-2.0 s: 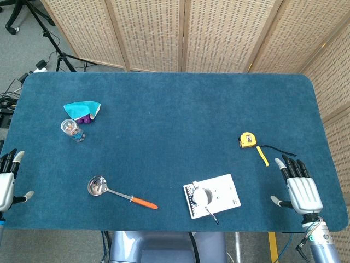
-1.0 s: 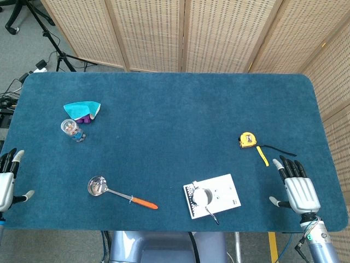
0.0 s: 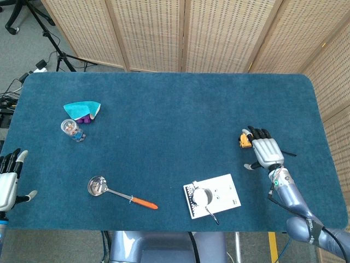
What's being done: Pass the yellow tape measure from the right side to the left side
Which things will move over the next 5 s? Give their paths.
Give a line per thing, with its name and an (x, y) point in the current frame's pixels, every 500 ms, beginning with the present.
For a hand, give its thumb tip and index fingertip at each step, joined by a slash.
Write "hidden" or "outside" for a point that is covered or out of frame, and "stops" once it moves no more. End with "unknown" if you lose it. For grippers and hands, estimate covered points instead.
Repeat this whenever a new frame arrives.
yellow tape measure: (248, 140) (248, 140) (248, 140) (248, 141) (249, 143) (248, 144) (235, 142) (201, 133) (171, 138) (160, 143) (163, 147)
left hand: (37, 191)/(27, 151) (38, 192)/(29, 152) (39, 193)/(31, 153) (41, 193)/(34, 154) (42, 193)/(35, 154) (42, 193)/(34, 154) (43, 194)/(37, 154) (45, 194)/(38, 154) (43, 194)/(35, 153) stops
right hand: (244, 165)/(243, 130) (243, 155)/(242, 122) (244, 155)/(244, 123) (244, 154)/(245, 126) (246, 154)/(248, 132) (246, 152)/(248, 133) (233, 151)/(234, 131) (201, 141)/(199, 121) (173, 147)/(168, 126) (163, 152)/(155, 129) (168, 153)/(158, 126)

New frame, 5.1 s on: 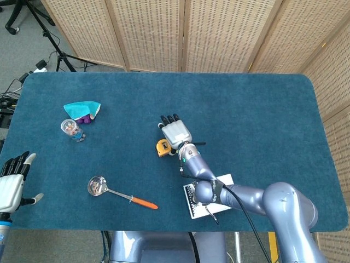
left hand: (43, 194)/(36, 154) (46, 195)/(39, 155) (53, 195)/(48, 155) (68, 183)/(63, 143) (96, 162)/(96, 122) (132, 161)/(137, 123) (143, 160)/(147, 125) (147, 159)/(150, 125) (154, 158)/(155, 124) (167, 159)/(169, 125) (166, 159)/(167, 128)
right hand: (169, 153)/(159, 125) (200, 155)/(191, 124) (248, 165)/(247, 131) (272, 177)/(279, 143) (278, 175)/(288, 141) (280, 175)/(291, 141) (291, 172)/(306, 138) (294, 171)/(311, 137) (297, 171)/(316, 136) (302, 170)/(323, 136) (306, 171)/(327, 136)

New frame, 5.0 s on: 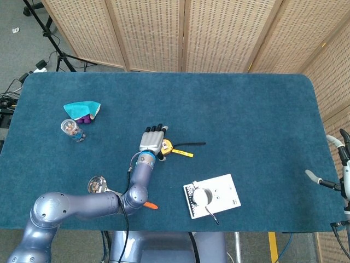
yellow tape measure: (165, 147) (165, 147) (165, 146) (161, 143) (161, 137) (150, 122) (119, 101) (77, 85) (30, 95) (7, 119) (11, 133)
left hand: (166, 159)/(167, 128) (166, 157)/(169, 131) (164, 157)/(167, 135) (160, 153)/(164, 131) (160, 147)/(163, 125) (150, 133)/(151, 111) (120, 113)/(120, 88) (80, 97)/(77, 70) (35, 107)/(30, 82) (13, 130)/(6, 106) (16, 144)/(12, 121)
right hand: (306, 171)/(327, 136) (308, 171)/(330, 136) (310, 171)/(331, 137) (310, 171)/(332, 138) (310, 171)/(332, 137) (306, 172)/(326, 138) (301, 173)/(318, 139) (296, 174)/(311, 140) (294, 175)/(308, 141) stops

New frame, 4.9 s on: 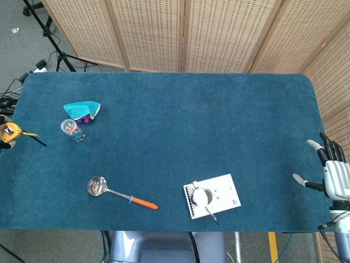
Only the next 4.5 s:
yellow tape measure: (10, 132) (18, 137) (32, 134) (43, 132) (43, 132) (46, 133) (49, 138) stops
left hand: (15, 142)/(10, 120) (23, 147)/(18, 126) (34, 143)/(31, 123) (44, 141)/(41, 121) (44, 142)/(41, 121) (46, 143)/(43, 121) (44, 143)/(41, 119) (41, 135)/(34, 105) (47, 129)/(38, 88) (59, 131)/(51, 88)

